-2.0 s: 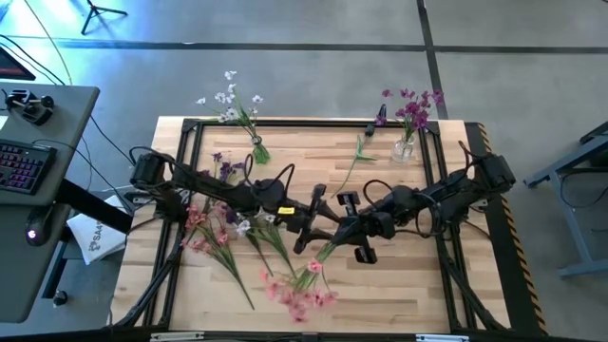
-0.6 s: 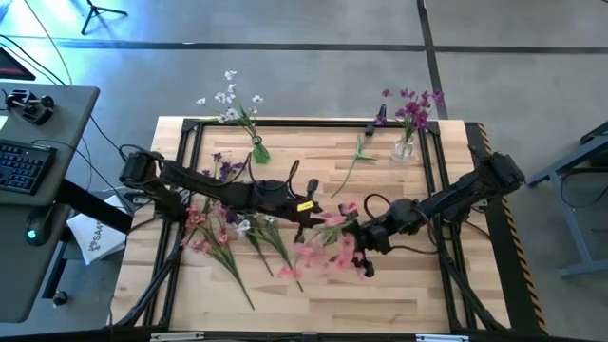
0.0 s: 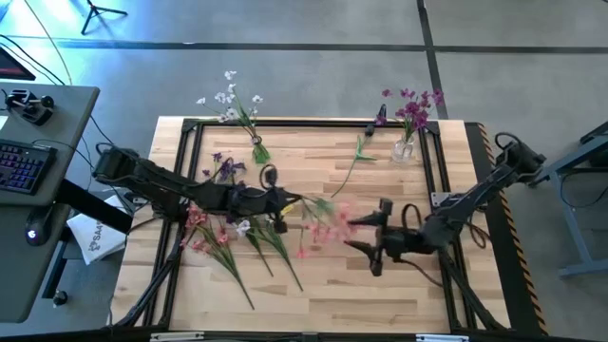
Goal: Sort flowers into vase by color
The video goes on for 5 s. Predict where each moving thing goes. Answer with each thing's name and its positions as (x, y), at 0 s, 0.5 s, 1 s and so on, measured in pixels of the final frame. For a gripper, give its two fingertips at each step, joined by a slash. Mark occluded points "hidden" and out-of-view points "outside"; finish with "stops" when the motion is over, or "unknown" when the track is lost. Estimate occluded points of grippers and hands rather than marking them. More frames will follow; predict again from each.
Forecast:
pink flower bunch: (322, 217) (268, 198) (252, 211) (255, 211) (269, 212) (267, 211) (252, 206) (230, 177) (224, 137) (238, 123) (248, 117)
robot's left gripper: (302, 195)/(302, 195) (292, 202)/(292, 202) (289, 218)/(289, 218) (290, 219)/(290, 220) (302, 212)/(300, 224) (307, 218)/(307, 224) (298, 219)/(298, 219) (261, 170)/(261, 170) (251, 128)/(251, 128) (260, 132)/(260, 132) (251, 138)/(255, 143)
robot's right gripper: (347, 242)/(349, 224) (336, 240)/(338, 223) (295, 229)/(297, 218) (298, 226)/(298, 225) (299, 221)/(299, 221) (299, 222)/(299, 222) (298, 223)/(298, 222) (313, 209)/(317, 201) (307, 214)/(310, 207) stops

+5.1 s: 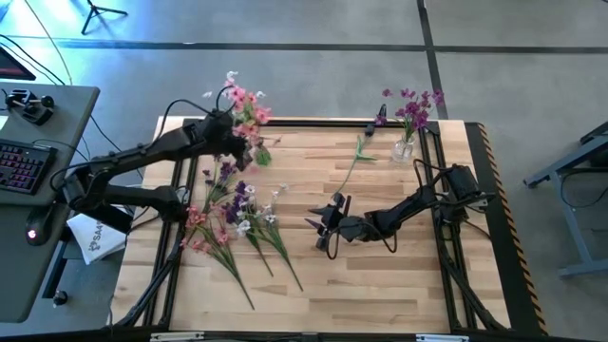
pink flower bunch: (250, 116) (275, 131) (275, 134) stops
pink flower bunch: (216, 246) (216, 246) (216, 246) (216, 246) (216, 246) (215, 246) (215, 244) (215, 237) (218, 237) (239, 232) (256, 233)
white flower bunch: (271, 231) (271, 231) (271, 231) (271, 231) (271, 231) (271, 231) (271, 231) (271, 230) (286, 241) stops
purple flower bunch: (248, 229) (248, 229) (248, 229) (248, 229) (248, 229) (248, 229) (248, 229) (247, 229) (263, 237) stops
robot's left gripper: (248, 143)/(251, 147) (225, 160)/(229, 165) (228, 174)/(229, 178) (245, 246)/(245, 246) (229, 276)/(230, 276) (233, 267)/(243, 267) (225, 269)/(234, 269) (229, 261)/(235, 262) (206, 271)/(206, 271) (222, 246)/(223, 246) (259, 234)/(259, 234)
robot's right gripper: (305, 218)/(309, 211) (312, 217)/(315, 209) (315, 206)/(319, 199) (311, 210)/(314, 202) (308, 215)/(310, 207) (307, 216)/(309, 208) (307, 217)/(308, 209) (307, 218)/(308, 210) (309, 222)/(310, 214) (314, 238)/(313, 230) (303, 238)/(301, 227)

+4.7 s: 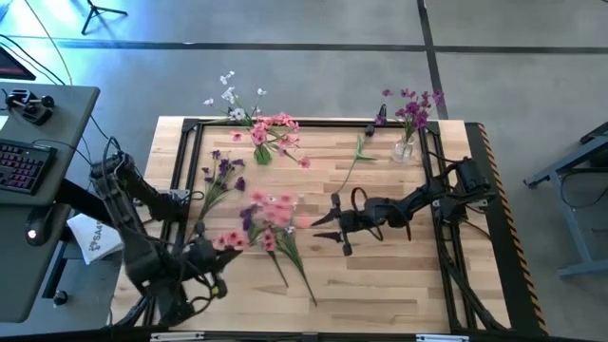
pink flower bunch: (258, 229) (254, 236) (249, 242) (255, 243) (272, 210) (285, 185) (276, 192) (261, 212) (258, 208) (259, 215) (234, 201)
robot's left gripper: (245, 245)/(245, 245) (272, 240)/(272, 240) (277, 242)/(277, 242) (280, 240)/(280, 240) (283, 232)/(283, 233) (283, 218)/(285, 230) (293, 209)/(297, 223) (282, 219)/(285, 233) (288, 209)/(291, 221) (288, 214)/(289, 218) (259, 197)/(259, 197)
robot's right gripper: (313, 236)/(311, 227) (299, 232)/(298, 219) (287, 244)/(285, 230) (283, 242)/(282, 238) (279, 237)/(279, 237) (285, 213)/(285, 213) (286, 215)/(286, 215) (287, 219)/(287, 219) (286, 220)/(286, 220) (287, 222)/(287, 222) (293, 222)/(295, 212)

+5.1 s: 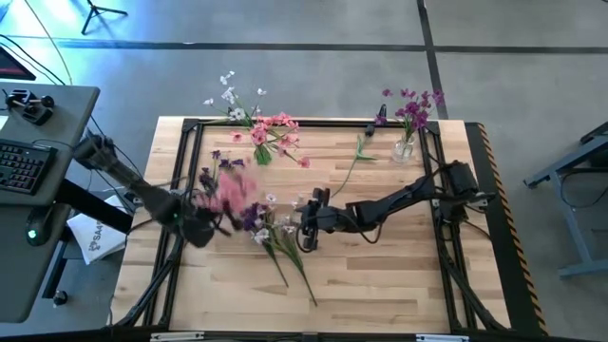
pink flower bunch: (274, 138) (274, 138) (273, 139) (273, 142) (270, 147) (265, 155) (261, 163) (254, 166) (249, 165) (249, 164) (254, 162)
pink flower bunch: (228, 198) (215, 153) (218, 130) (233, 119) (241, 115) (244, 118) (244, 122) (240, 126) (234, 131) stops
robot's left gripper: (248, 186)/(249, 186) (244, 155)/(244, 155) (244, 131)/(244, 131) (255, 128)/(255, 128) (259, 133)/(259, 133) (260, 142)/(264, 146) (252, 143)/(256, 148) (242, 147)/(248, 155) (225, 151)/(232, 158) (214, 165)/(222, 171) (239, 170)/(246, 176)
robot's right gripper: (291, 223)/(294, 212) (283, 229)/(285, 218) stops

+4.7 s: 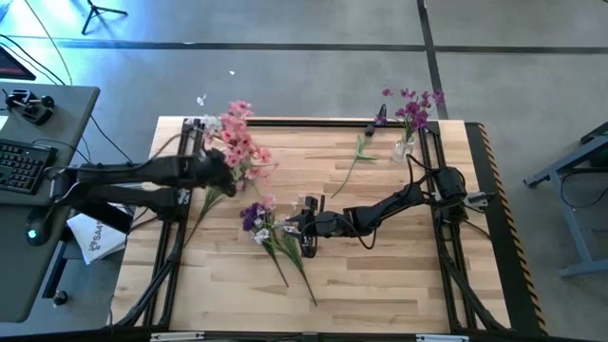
pink flower bunch: (251, 164) (256, 160) (260, 156) (271, 145) (277, 139) stops
pink flower bunch: (235, 136) (236, 133) (237, 131) (245, 122) (254, 115) stops
white flower bunch: (286, 241) (286, 241) (286, 241) (286, 241) (286, 241) (286, 241) (286, 241) (286, 241) (286, 231) (313, 215) (316, 209)
purple flower bunch: (263, 237) (263, 237) (263, 237) (263, 237) (263, 237) (263, 237) (263, 237) (263, 237) (264, 234) (284, 227) (286, 227)
robot's left gripper: (224, 169)/(232, 175) (242, 168)/(250, 173) (246, 161)/(251, 164) (256, 152)/(260, 154) (263, 144)/(267, 147) (255, 155)/(259, 159) (263, 209)/(265, 213) (261, 214)/(263, 217) (271, 231)/(273, 234) (271, 234)/(272, 237) (274, 227)/(276, 230)
robot's right gripper: (285, 231)/(287, 221) (285, 231)/(287, 221) (286, 229)/(287, 219) (303, 221)/(304, 211) (320, 221)/(321, 211) (338, 207)/(341, 197) (325, 237)/(325, 227) (297, 255)/(299, 240) (302, 247)/(303, 242) (332, 221)/(332, 220) (339, 235)/(344, 223)

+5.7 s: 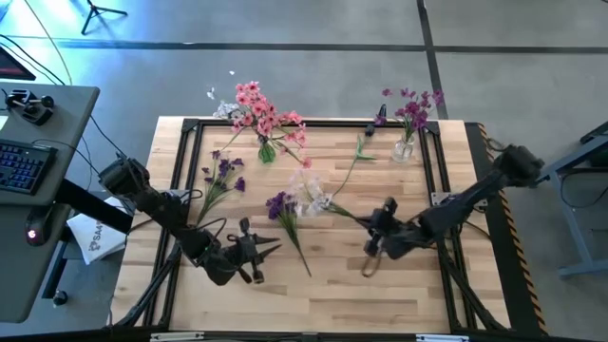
pink flower bunch: (279, 137) (279, 137) (279, 137) (279, 137) (279, 137) (279, 137) (279, 137) (280, 136) (285, 131) stops
white flower bunch: (321, 201) (321, 266) (304, 290) (291, 286) (293, 289) (254, 217) (236, 163) (235, 130) (242, 127) stops
robot's left gripper: (280, 240)/(281, 244) (285, 251)/(286, 255) (316, 258)/(315, 266) (328, 255)/(327, 266) (318, 257)/(318, 258) (267, 208)/(267, 208) (259, 152)/(259, 152) (256, 132)/(256, 132) (263, 135)/(263, 135) (261, 138)/(261, 138) (262, 141)/(264, 142)
robot's right gripper: (357, 219)/(357, 218) (340, 260)/(340, 260) (323, 260)/(323, 260) (316, 265)/(316, 265) (310, 264)/(309, 260) (322, 235)/(324, 225) (321, 233)/(322, 225) (319, 237)/(320, 229) stops

